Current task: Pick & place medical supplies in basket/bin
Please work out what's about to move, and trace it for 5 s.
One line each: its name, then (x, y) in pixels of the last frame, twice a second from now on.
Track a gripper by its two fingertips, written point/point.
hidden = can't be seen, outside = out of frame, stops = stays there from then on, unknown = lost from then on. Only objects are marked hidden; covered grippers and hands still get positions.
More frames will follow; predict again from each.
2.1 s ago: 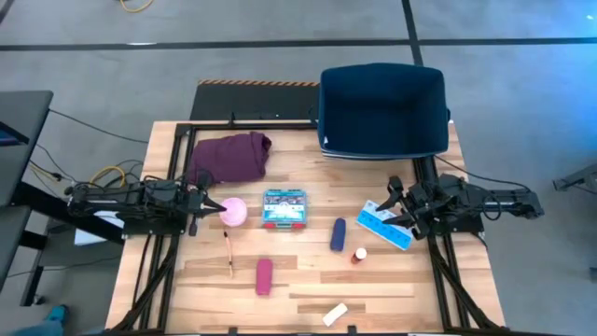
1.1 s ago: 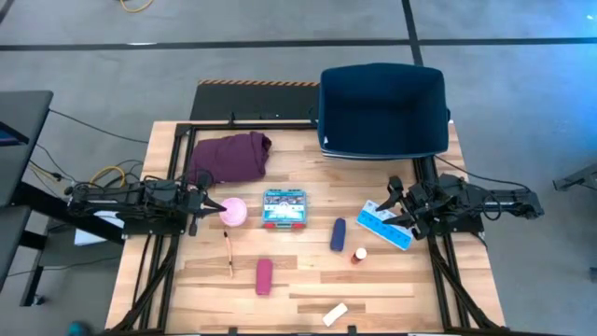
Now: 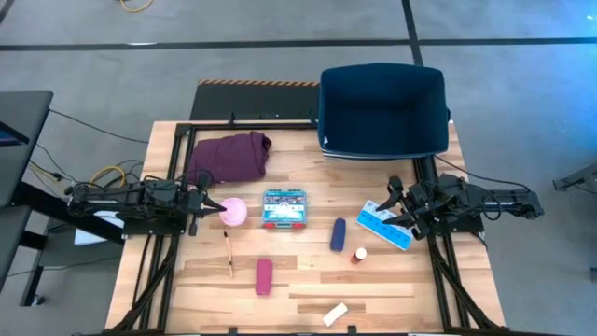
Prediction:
robot's left gripper: (227, 210)/(227, 210) (227, 210)/(227, 210) (227, 210)/(227, 210) (227, 210)/(227, 210) (227, 210)/(227, 210) (227, 210)/(227, 210) (227, 210)/(227, 210) (227, 210)/(227, 210) (227, 210)/(227, 210) (227, 209)/(227, 209) (230, 196)/(230, 196)

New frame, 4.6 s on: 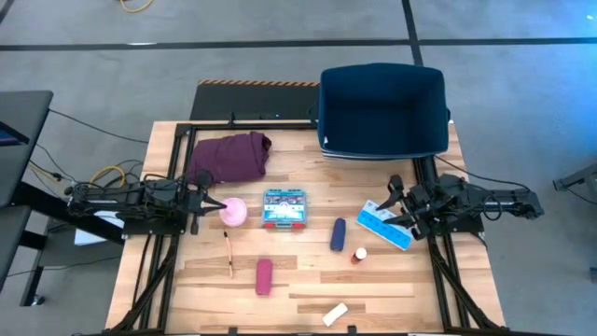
robot's left gripper: (227, 206)/(227, 206) (232, 197)/(232, 197) (230, 205)/(230, 205) (225, 195)/(225, 195) (216, 185)/(216, 185) (226, 182)/(226, 182) stops
robot's right gripper: (383, 221)/(377, 209) (386, 219)/(379, 208) (380, 203)/(377, 191) (389, 188)/(387, 176) (356, 209)/(352, 194) (339, 217)/(334, 204) (345, 224)/(341, 213) (360, 249)/(358, 237) (364, 264)/(363, 248) stops

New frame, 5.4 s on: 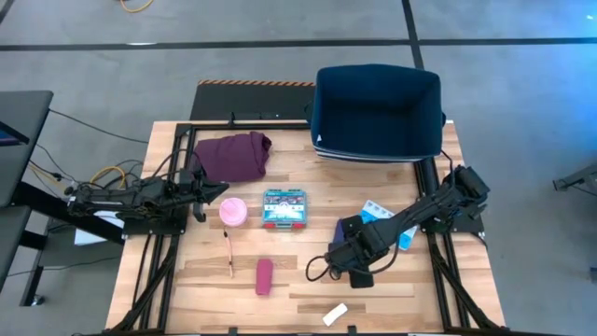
robot's right gripper: (353, 266)/(350, 251) (343, 282)/(335, 268) (350, 281)/(344, 267) (350, 278)/(343, 264) (360, 278)/(352, 265) (360, 275)/(353, 261) (351, 277)/(345, 263) (353, 280)/(346, 262) (342, 274)/(336, 254) (358, 275)/(345, 259) (357, 269)/(342, 254)

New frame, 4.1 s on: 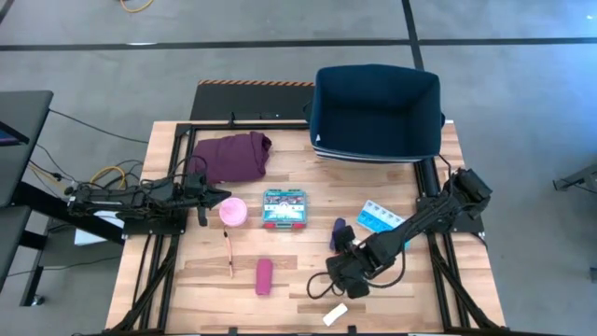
amber pill bottle with white cap: hidden hidden hidden hidden hidden hidden hidden (324, 237) (335, 175) (370, 114) (368, 114)
robot's right gripper: (340, 276)/(335, 255) (364, 275)/(348, 262) (357, 268)/(343, 254) (354, 266)/(341, 251) (355, 267)/(341, 253) (350, 269)/(340, 257) (342, 266)/(337, 258) (323, 249)/(320, 240) (321, 182)/(321, 170) (364, 95)/(373, 87) (349, 117)/(356, 109)

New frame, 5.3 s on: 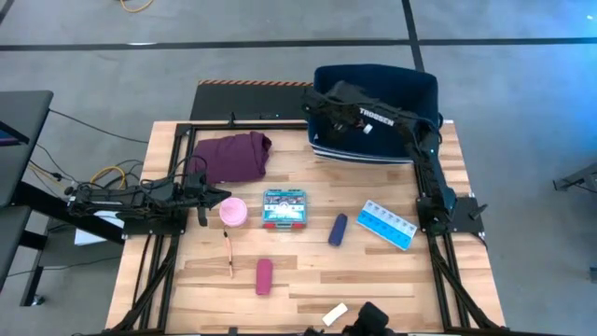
amber pill bottle with white cap: (360, 122) (376, 126) (387, 131) (380, 139) (374, 147) stops
robot's right gripper: (348, 122)/(354, 113) (370, 108)/(379, 101) (372, 128)/(380, 122) (371, 134)/(380, 127) (373, 136)/(384, 127) (367, 111)/(379, 101) (346, 183)/(353, 169) (356, 222)/(359, 208) (349, 222)/(347, 208) (344, 235)/(337, 224) (339, 229)/(331, 221)

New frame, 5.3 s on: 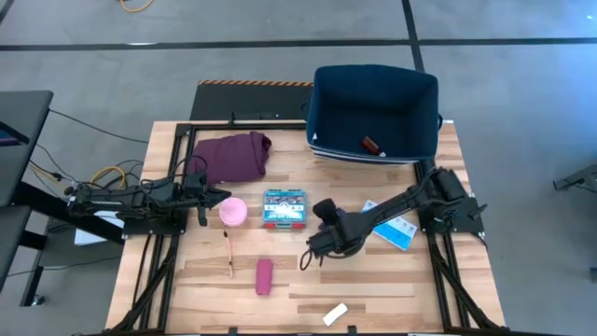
dark blue bandage roll: hidden (336, 193) (367, 125) hidden hidden hidden hidden hidden hidden hidden hidden
robot's left gripper: (232, 194)/(232, 194) (232, 194)/(232, 194) (232, 194)/(232, 194) (232, 194)/(232, 194) (232, 194)/(232, 194) (222, 173)/(222, 173) (185, 150)/(185, 150) (263, 173)/(263, 173) (286, 228)/(286, 228) (263, 272)/(263, 273) (266, 265)/(269, 270)
robot's right gripper: (334, 224)/(329, 217) (344, 181)/(343, 176) (379, 118)/(384, 114) (362, 120)/(365, 117) (356, 125)/(365, 117) (365, 94)/(375, 83) (381, 156)/(383, 144) (367, 202)/(368, 191) (360, 223)/(361, 213) (349, 224)/(351, 215) (349, 231)/(350, 222)

